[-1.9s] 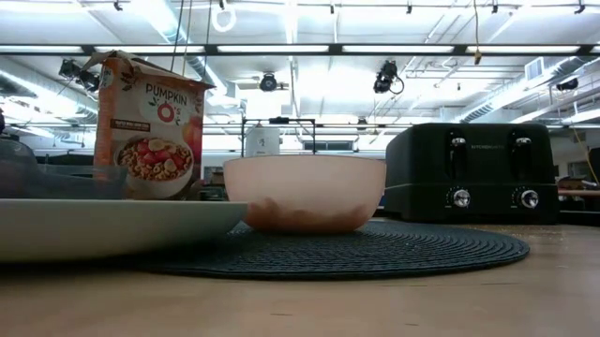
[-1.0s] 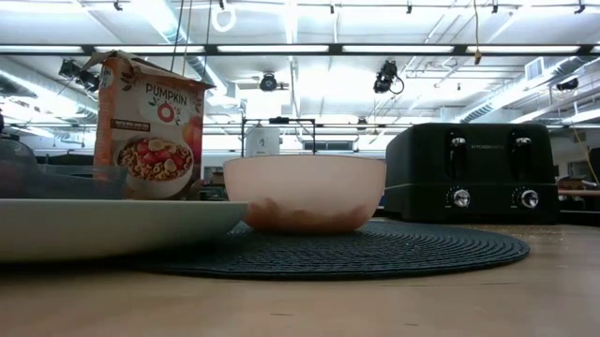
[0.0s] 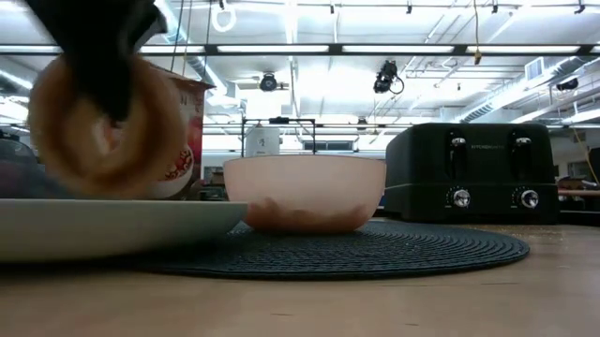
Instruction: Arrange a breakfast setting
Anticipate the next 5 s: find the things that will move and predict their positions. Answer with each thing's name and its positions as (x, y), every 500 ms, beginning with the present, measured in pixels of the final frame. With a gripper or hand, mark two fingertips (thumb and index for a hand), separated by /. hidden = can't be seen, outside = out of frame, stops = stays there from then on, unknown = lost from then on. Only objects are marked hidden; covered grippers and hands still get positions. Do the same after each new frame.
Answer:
bagel: (107, 127) (98, 150) (88, 169) (78, 185) (77, 197) (75, 208) stops
robot's left gripper: (123, 121)/(119, 122) (114, 144)/(110, 146) (109, 163)/(101, 170) (88, 175)/(48, 187) (106, 74)/(78, 55) (41, 72)/(46, 62) outside outside outside/(9, 188) outside/(8, 174) outside/(10, 162)

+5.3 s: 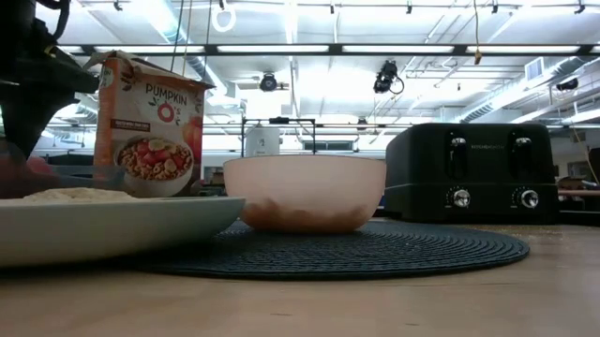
red apple: (22, 181) (26, 182) (30, 183) (34, 183) (35, 183) (36, 182) (95, 81) hidden hidden hidden hidden
robot's left gripper: outside/(20, 163) outside/(38, 199) outside/(56, 205) (3, 206)/(74, 211) (9, 224)/(82, 229) (20, 212)/(73, 219) (92, 121)/(109, 110) (197, 3)/outside outside outside outside

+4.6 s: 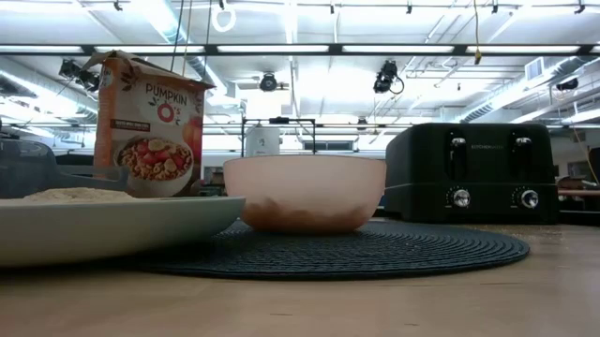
red apple: hidden hidden hidden hidden hidden (264, 0) (247, 13) (196, 64) (190, 107) (211, 148) (230, 177)
robot's left gripper: outside outside outside outside outside outside (180, 13)/outside (161, 8)/outside outside outside outside
robot's right gripper: outside outside outside outside outside outside outside (201, 32)/(201, 32) (199, 82)/(199, 83) (210, 108)/(210, 108) (229, 144)/(229, 144)

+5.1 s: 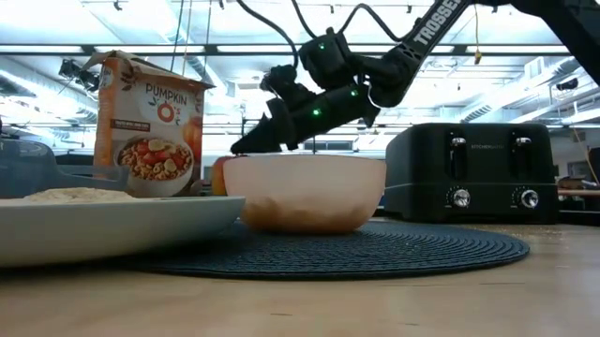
amber drinking glass: hidden hidden hidden hidden hidden hidden hidden hidden hidden (181, 36) (203, 39)
robot's right gripper: (231, 147)/(231, 147) (228, 157)/(228, 157) (225, 154)/(228, 155) (228, 110)/(236, 115) (262, 12)/(270, 28) outside outside outside outside outside outside

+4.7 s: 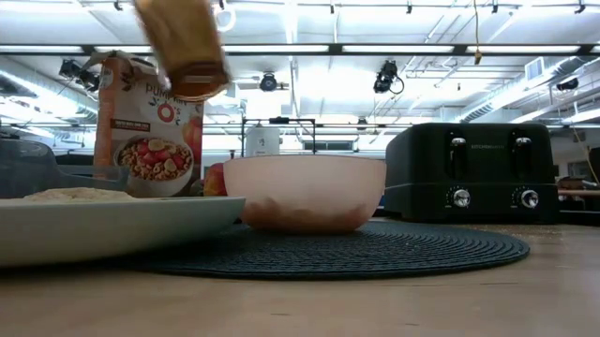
amber drinking glass: (181, 36) (217, 41) (235, 44) (224, 42) (214, 37) (210, 29) (214, 29) (216, 30) (216, 32) (227, 32) (236, 31)
robot's left gripper: outside outside (208, 23)/(205, 23) (181, 6)/(178, 6) outside outside outside outside outside outside (203, 1)/(201, 1)
robot's right gripper: outside outside outside outside/(267, 1) outside outside outside outside/(224, 7) outside/(218, 30) (220, 10)/(223, 43) (207, 12)/(212, 47)

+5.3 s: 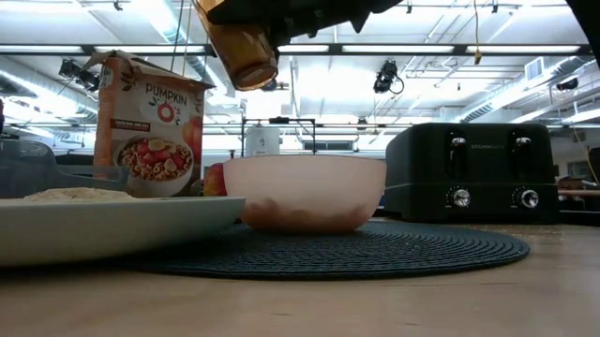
amber drinking glass: (235, 33) (241, 26) (272, 17) (318, 7) (364, 33) (354, 74) (344, 103) (363, 113) (377, 131) (372, 143) (368, 150)
human hand: outside outside outside outside outside outside outside outside (237, 101)/(248, 101) (270, 89)/(283, 88) (292, 81)/(307, 80)
robot's left gripper: (203, 0)/outside outside outside outside (310, 17)/outside (336, 29)/(343, 7) (276, 52)/(278, 32) (256, 59)/(255, 40) (254, 60)/(254, 40) (245, 60)/(242, 38) (241, 49)/(236, 22)
robot's right gripper: (207, 12)/(212, 47) (208, 2)/(214, 37) outside/(242, 31) outside/(286, 9) (346, 22)/(340, 53) (335, 70)/(339, 87) (313, 115)/(324, 124) (338, 117)/(353, 131) (346, 138)/(363, 149) (338, 149)/(358, 158) (335, 158)/(357, 165)

